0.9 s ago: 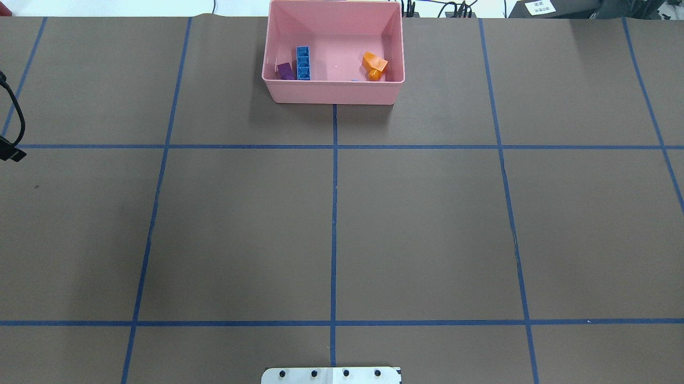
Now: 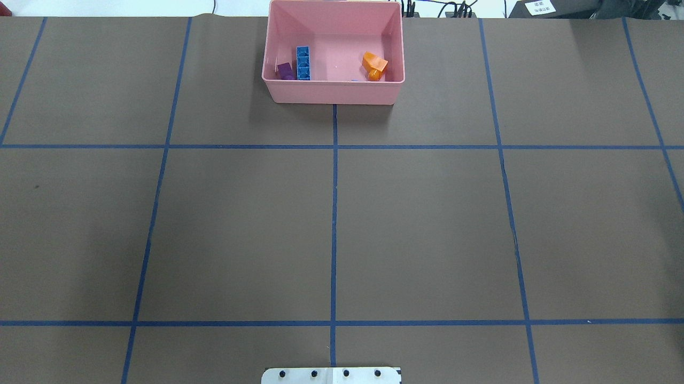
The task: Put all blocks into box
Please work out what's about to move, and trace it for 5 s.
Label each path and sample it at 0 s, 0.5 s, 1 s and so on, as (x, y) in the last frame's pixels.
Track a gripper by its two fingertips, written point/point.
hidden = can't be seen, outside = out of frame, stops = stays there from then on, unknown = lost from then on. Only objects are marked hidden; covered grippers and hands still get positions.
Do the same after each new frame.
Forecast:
green block: hidden (681, 185) (630, 119) (552, 60) (496, 46) (389, 29) (328, 30) (324, 54) (327, 62) stops
robot's right gripper: outside outside (634, 117)/(651, 112) (538, 54)/(556, 51) (430, 19)/(449, 18) (373, 15)/(390, 14) (323, 34)/(338, 34) (307, 38)/(329, 40) (329, 10)/(373, 7) (445, 35)/(490, 31) (598, 91)/(642, 82)

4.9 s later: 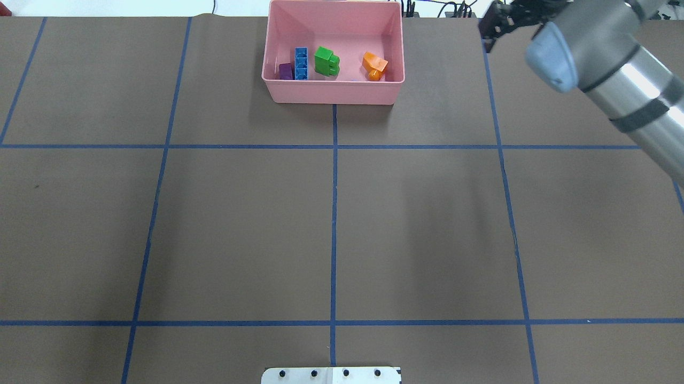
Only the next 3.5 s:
robot's right gripper: (560, 77)/(604, 68) outside outside outside stops

